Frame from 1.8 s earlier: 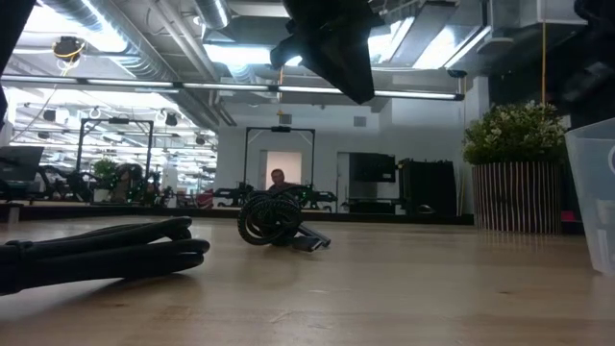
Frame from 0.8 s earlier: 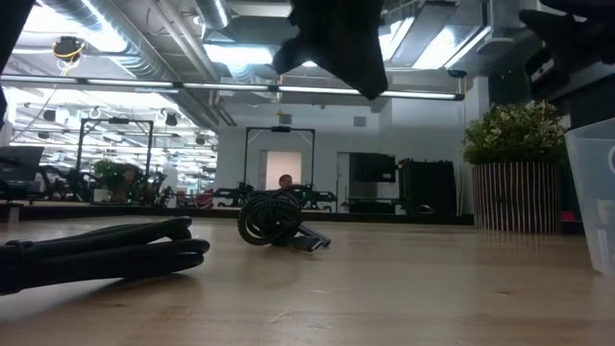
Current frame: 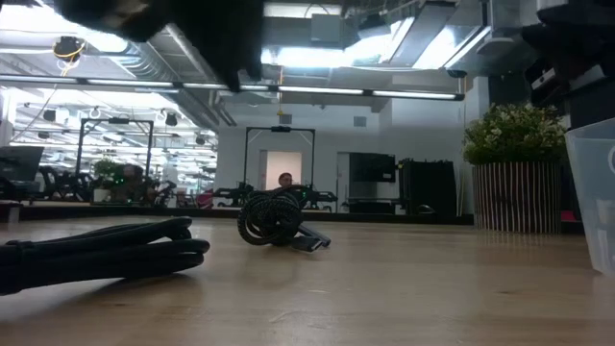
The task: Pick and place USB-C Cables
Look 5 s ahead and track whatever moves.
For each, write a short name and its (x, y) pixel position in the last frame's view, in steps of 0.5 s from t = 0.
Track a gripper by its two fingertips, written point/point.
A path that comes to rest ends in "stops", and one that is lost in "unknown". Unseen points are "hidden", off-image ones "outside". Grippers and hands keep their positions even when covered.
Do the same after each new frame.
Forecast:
thick black cable bundle: (91, 256) (91, 256) (91, 256) (91, 256) (91, 256) (96, 252) (115, 251) (293, 128) (516, 44) hidden hidden
dark braided cable bundle: (280, 221) (280, 221) (280, 221) (280, 221) (280, 221) (280, 221) (280, 221) (301, 216) (324, 215) stops
robot's left gripper: (240, 89)/(253, 81) (243, 81)/(257, 72) (227, 88)/(269, 57) (286, 77)/(325, 46) (129, 175)/(178, 154) outside outside (302, 237)/(314, 234) outside outside outside
robot's right gripper: (550, 17)/(532, 34) (551, 28)/(533, 45) (551, 28)/(533, 45) (552, 29)/(533, 46) (552, 48)/(534, 62) (552, 55)/(534, 69) (552, 63)/(534, 76) (552, 61)/(534, 74) (541, 21)/(525, 37) outside outside

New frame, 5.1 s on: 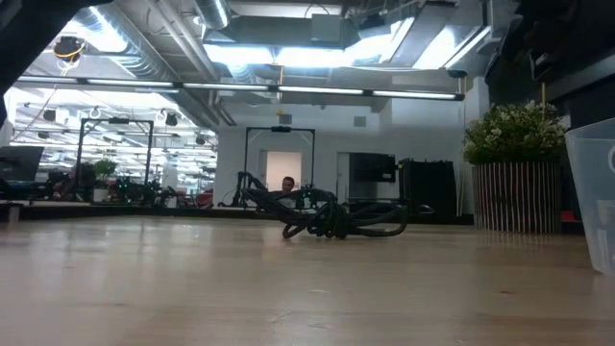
thick black cable bundle: hidden hidden hidden hidden (373, 215) (382, 216) (424, 217) (443, 218) stops
dark braided cable bundle: (327, 215) (327, 215) (326, 215) (320, 215) (317, 214) stops
clear plastic bin: (598, 197) (598, 197) (577, 197) (472, 197) (408, 197) (418, 197) (460, 198) (472, 199) stops
white cable bundle: hidden hidden hidden hidden (408, 229) (416, 229) (450, 232) (466, 234) stops
robot's left gripper: outside outside outside (379, 159)/(401, 149) (373, 106)/(392, 103) (306, 165)/(321, 171) (403, 167)/(426, 163) (483, 125)/(513, 109) (567, 157)/(613, 139) (454, 84)/(481, 67) (276, 19)/(276, 14)
robot's right gripper: outside outside outside outside outside outside outside outside outside outside outside/(518, 10)

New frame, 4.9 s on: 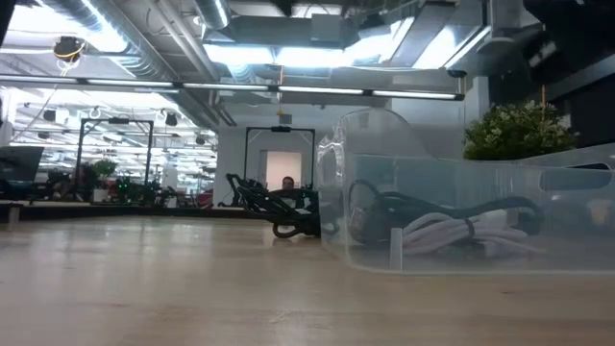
thick black cable bundle: (443, 218) (443, 218) (443, 218) (443, 218) (472, 219) (506, 220) (525, 221) stops
clear plastic bin: (472, 199) (472, 199) (472, 199) (472, 199) (491, 199) (513, 200) (527, 198) stops
white cable bundle: (466, 234) (466, 234) (466, 234) (466, 234) (502, 235) (545, 237) (574, 239) stops
robot's left gripper: (299, 17)/(302, 8) (255, 44)/(254, 48) (220, 72)/(221, 70) (257, 65)/(260, 56) (272, 67)/(274, 58) stops
robot's right gripper: outside/(538, 5) (467, 75)/(459, 85) (440, 100)/(432, 112) (472, 190)/(461, 194) (575, 217)/(556, 221) outside outside outside (530, 86)/(520, 92) (446, 104)/(446, 105) (527, 88)/(525, 85)

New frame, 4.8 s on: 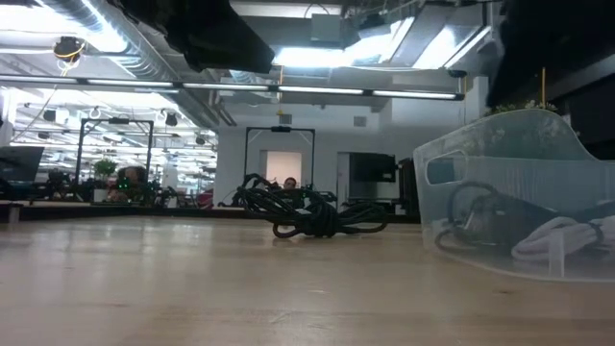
dark braided cable bundle: (313, 214) (313, 214) (313, 214) (313, 214) (313, 214) (313, 214) (313, 214) (313, 214) (313, 214) (318, 215) (326, 215)
robot's left gripper: (272, 67)/(274, 59) (272, 68)/(275, 58) (277, 72)/(281, 62) (280, 79)/(286, 68) (279, 80)/(285, 69) (278, 81)/(284, 71) (279, 80)/(285, 69) (278, 81)/(285, 70) (278, 82)/(286, 69) (316, 130)/(324, 122) (308, 163)/(311, 164)
robot's right gripper: (495, 114)/(495, 112) (529, 30)/(529, 32) (497, 65)/(500, 72) (475, 83)/(473, 93) (496, 26)/(476, 38) (509, 34)/(494, 44) (517, 28)/(504, 36) (494, 91)/(487, 97) (497, 113)/(489, 119) stops

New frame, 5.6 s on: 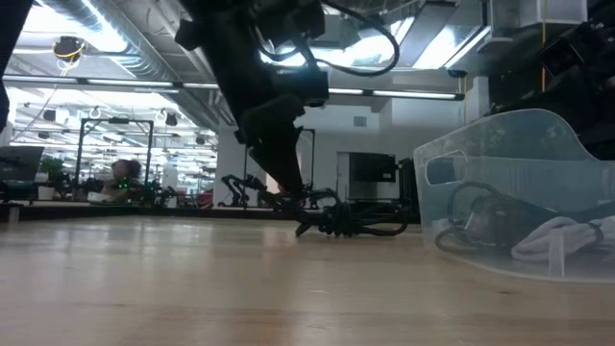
dark braided cable bundle: (335, 216) (328, 217) (320, 217) (318, 205) (334, 146) (417, 70) (520, 76) (546, 122) (557, 176) stops
robot's left gripper: (299, 195)/(302, 199) (280, 217)/(280, 223) (282, 220)/(281, 227) (272, 241)/(272, 249) (297, 184)/(297, 184) (390, 99)/(391, 99) (537, 102)/(537, 102) (560, 106)/(584, 93) (556, 108)/(589, 90) outside (319, 41)/(315, 28)

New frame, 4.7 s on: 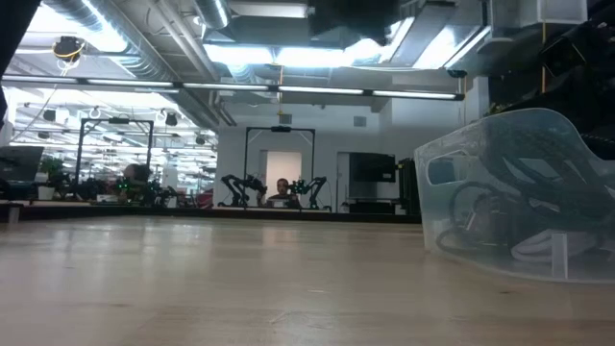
robot's left gripper: (399, 42)/(407, 24) (274, 38)/(267, 28) (217, 27)/(208, 15) (204, 41)/(196, 27) (181, 96)/(173, 87) (169, 99)/(160, 92) (173, 130)/(168, 125) (169, 127)/(164, 122) (165, 130)/(158, 123) (162, 125)/(155, 119) (164, 123)/(157, 116)
robot's right gripper: (508, 122)/(498, 127) (508, 121)/(498, 127) (508, 125)/(498, 130) (508, 125)/(498, 131) (508, 125)/(498, 130) (508, 125)/(498, 131) (508, 125)/(498, 130) (508, 125)/(498, 130) (508, 125)/(498, 131) (508, 125)/(498, 131) (518, 93)/(506, 101)

